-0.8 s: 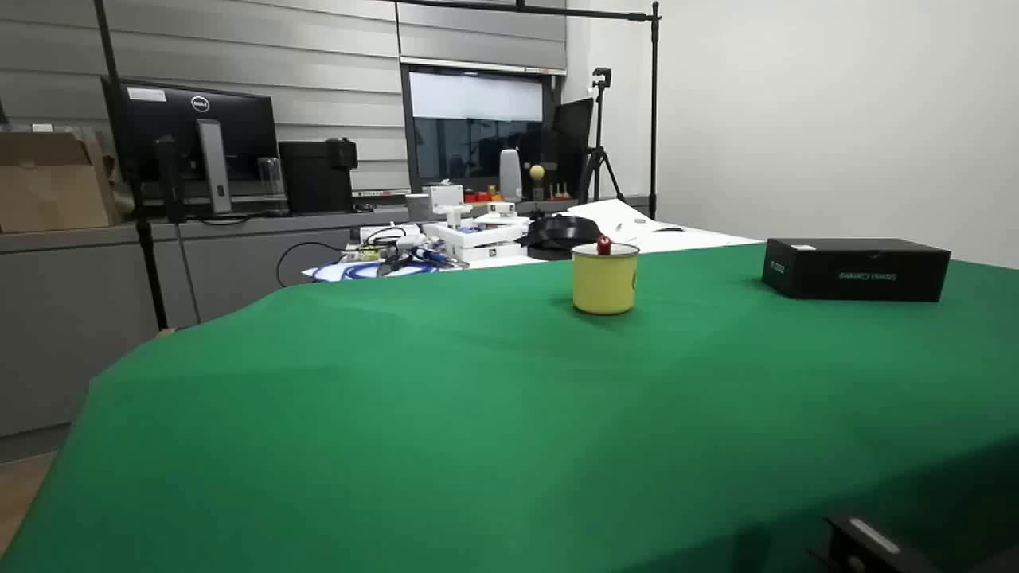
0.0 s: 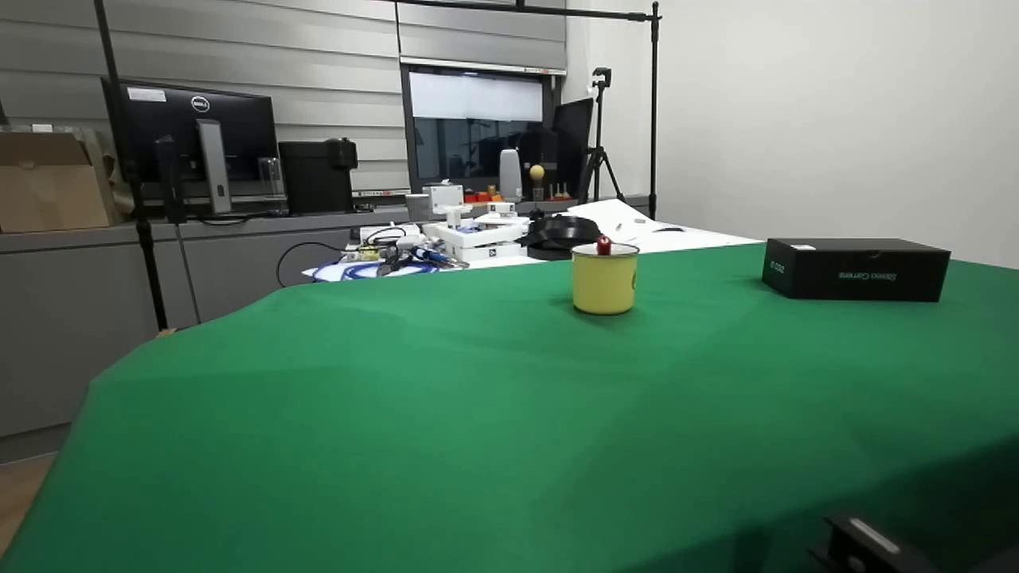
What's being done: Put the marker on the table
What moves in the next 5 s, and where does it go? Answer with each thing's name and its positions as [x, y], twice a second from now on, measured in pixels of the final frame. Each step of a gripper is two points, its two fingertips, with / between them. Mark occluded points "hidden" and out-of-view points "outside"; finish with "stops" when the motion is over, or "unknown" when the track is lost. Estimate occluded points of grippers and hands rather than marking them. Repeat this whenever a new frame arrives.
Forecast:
gripper: outside [764, 18]/[714, 8] [711, 87]/[653, 82] [687, 123]/[622, 120] [660, 159]/[593, 149] [636, 187]/[577, 167] [635, 216]/[582, 199] [639, 238]/[587, 222] [638, 252]/[586, 234] [623, 255]/[591, 243] [604, 253]/[592, 248]

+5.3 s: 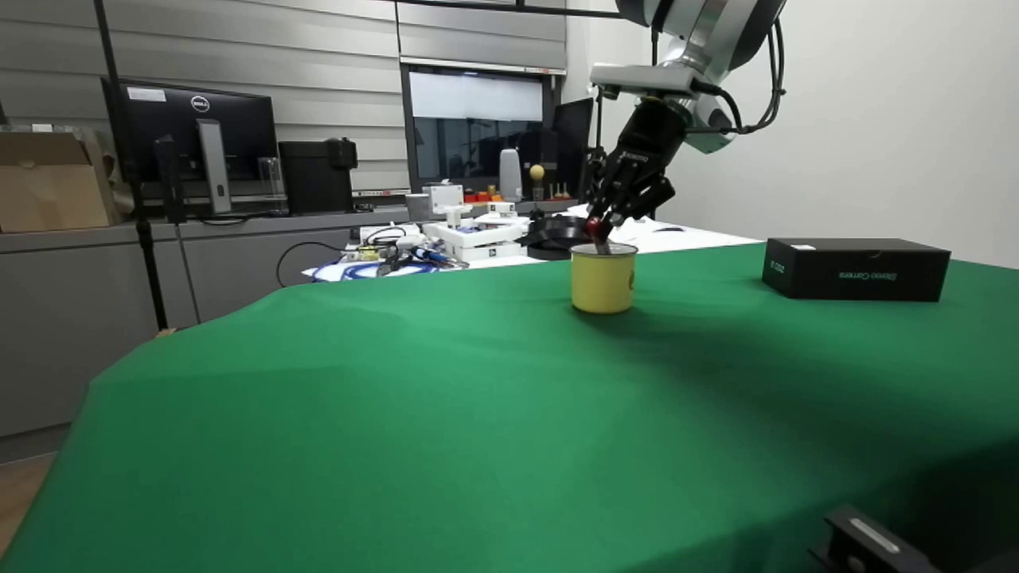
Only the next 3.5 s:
gray marker with red cap: [602, 251] [578, 192] [545, 160] [515, 190] [513, 254] [529, 324] [538, 334] [538, 334]
gripper: [599, 240]/[588, 235] [577, 179]/[565, 175] [552, 135]/[537, 130] [527, 182]/[509, 179] [532, 262]/[516, 263] [555, 332]/[540, 336] [550, 304]/[508, 314] [545, 215]/[475, 218]

